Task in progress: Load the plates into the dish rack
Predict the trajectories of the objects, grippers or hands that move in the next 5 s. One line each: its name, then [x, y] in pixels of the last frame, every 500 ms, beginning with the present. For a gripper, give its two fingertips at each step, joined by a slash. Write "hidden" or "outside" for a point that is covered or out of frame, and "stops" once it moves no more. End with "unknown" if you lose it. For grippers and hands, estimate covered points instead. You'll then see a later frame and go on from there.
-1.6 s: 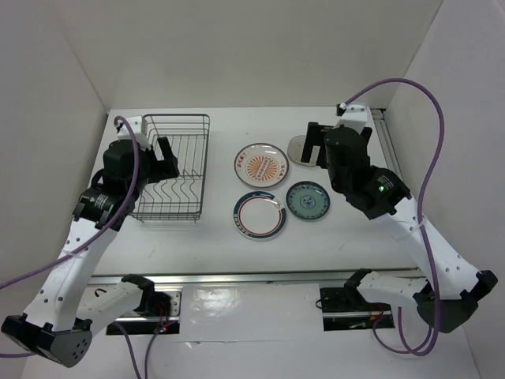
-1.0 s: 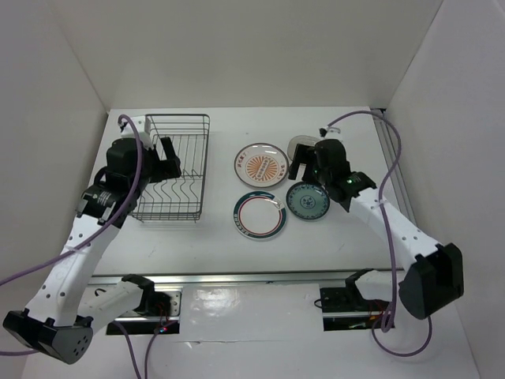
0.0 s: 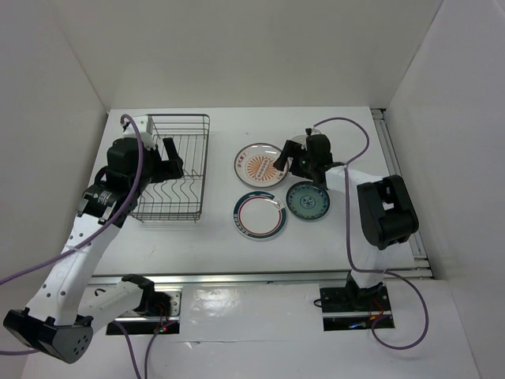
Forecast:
white plate with orange sunburst: [261, 165] [260, 165] [257, 165] [257, 156] [249, 148] [228, 159] [203, 157] [137, 143] [127, 154] [135, 156] [140, 162]
robot's left gripper: [152, 163]/[181, 160] [152, 163]/[181, 160] [154, 163]/[183, 161] [155, 163]/[184, 160] [179, 164]/[205, 164] [195, 160]/[205, 160] [192, 160]/[192, 160] [114, 148]/[114, 148] [111, 163]/[111, 163] [119, 164]/[119, 164] [124, 167]/[124, 167]
robot's right gripper: [274, 165]/[294, 171] [272, 167]/[289, 172] [277, 168]/[282, 169] [279, 161]/[279, 161] [278, 134]/[278, 134] [253, 152]/[253, 152] [243, 158]/[253, 154] [245, 164]/[258, 159] [243, 169]/[256, 165] stops

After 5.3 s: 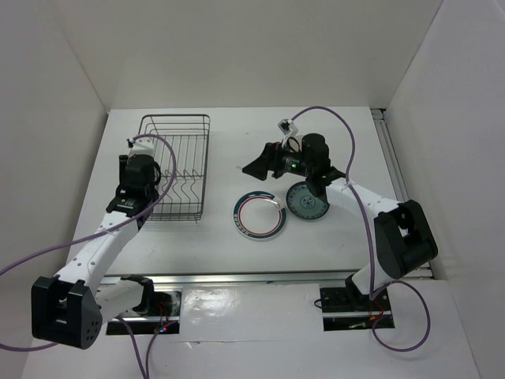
clear grey glass plate: [306, 151] [306, 151] [306, 151] [306, 151] [300, 157] [254, 146] [233, 161] [216, 163] [180, 148] [177, 161] [178, 167]
robot's left gripper: [123, 172]/[135, 171] [120, 150]/[151, 144] [158, 149]/[185, 150] [161, 148]/[187, 150] [157, 150]/[184, 149] [177, 156]/[200, 155] [185, 156]/[206, 156] [198, 157]/[198, 157] [164, 145]/[164, 145] [161, 160]/[162, 160] [162, 162]/[163, 162]
robot's right gripper: [243, 169]/[257, 164] [312, 147]/[332, 157] [317, 152]/[335, 162] [320, 151]/[330, 157] [318, 152]/[318, 152] [276, 140]/[276, 140] [249, 153]/[249, 153] [230, 151]/[230, 151] [221, 157]/[237, 152] [231, 160]/[248, 156] [245, 159]/[261, 156]

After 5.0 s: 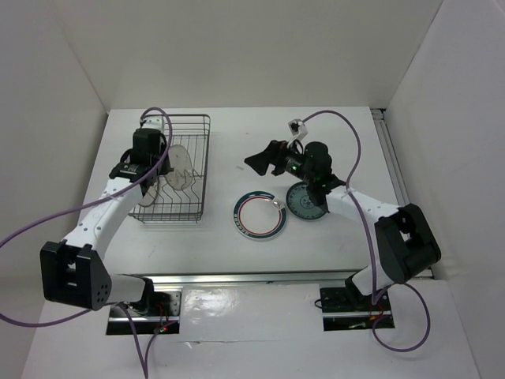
clear grey glass plate: [178, 167] [188, 177] [191, 181] stops
white plate with green and red rim: [260, 215] [260, 215] [260, 215] [260, 215] [255, 214] [252, 213] [253, 212] [242, 200] [231, 197] [233, 191] [223, 179]
robot's left gripper: [163, 162]/[164, 162] [160, 165]/[181, 164] [160, 149]/[186, 148] [167, 154]/[193, 154] [168, 153]/[193, 153] [168, 153]/[194, 153] [172, 154]/[196, 156] [186, 156]/[207, 160] [200, 162]/[217, 167] [211, 168]/[218, 172] [210, 168]/[210, 168]
robot's right gripper: [246, 159]/[262, 156] [254, 162]/[272, 161] [268, 220]/[291, 224] [274, 232]/[294, 241] [261, 220]/[277, 230] [273, 229]/[273, 229] [272, 224]/[272, 224] [267, 207]/[267, 207] [259, 204]/[259, 204] [262, 195]/[262, 195] [255, 185]/[268, 185]

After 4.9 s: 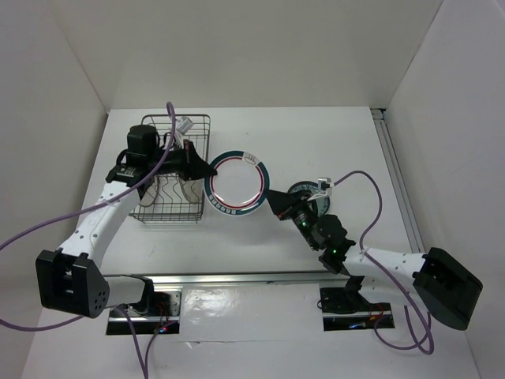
white plate with green and red rim: [237, 183] [183, 168] [137, 154] [144, 154] [148, 158] [151, 164] [153, 176] [153, 181] stops
small teal plate with blue pattern: [308, 201] [308, 201] [308, 201] [308, 201] [308, 201] [308, 201] [308, 201] [308, 201] [308, 201] [299, 194] [292, 188]
robot's left gripper: [216, 171]/[216, 171] [149, 147]/[149, 147] [118, 159]/[118, 159] [125, 155]/[125, 155] [130, 159]/[130, 159] [133, 163]/[133, 163] [132, 165]/[142, 164] [146, 151]/[175, 152] [191, 159]/[210, 168] stops
robot's right gripper: [264, 189]/[267, 190] [249, 183]/[265, 183] [254, 176]/[271, 176] [270, 173]/[285, 174] [271, 176]/[285, 176] [274, 176]/[287, 176] [275, 177]/[289, 178] [304, 186]/[323, 203] [307, 208]/[323, 224] [310, 203]/[314, 209] [311, 203]/[311, 203]

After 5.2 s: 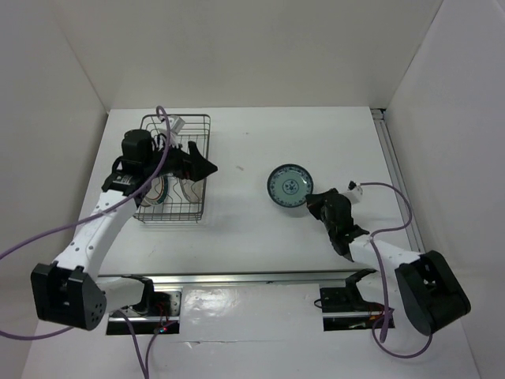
white plate with orange sunburst: [144, 182] [144, 182] [144, 182] [144, 182] [144, 182] [143, 182] [142, 176] [141, 167] [141, 163] stops
small teal plate with blue pattern: [290, 186] [249, 180] [239, 179] [213, 163] [149, 141] [150, 156] [162, 163] [168, 168] [172, 170] [172, 175] [173, 175]
robot's left gripper: [199, 161]/[216, 167] [212, 164]/[224, 169] [217, 168]/[225, 171] [203, 162]/[203, 162] [127, 144]/[127, 144] [131, 156]/[131, 156] [144, 162]/[144, 162] [150, 164]/[150, 164] [155, 169]/[157, 168] [144, 169]/[171, 168] [123, 147]/[155, 145]
robot's right gripper: [308, 196]/[308, 196] [272, 179]/[272, 179] [261, 176]/[261, 176] [246, 177]/[260, 173] [250, 180]/[266, 177] [261, 176]/[277, 173] [270, 170]/[286, 167] [271, 169]/[286, 166] [274, 169]/[289, 167] [274, 169]/[290, 168] [302, 155]/[330, 157]

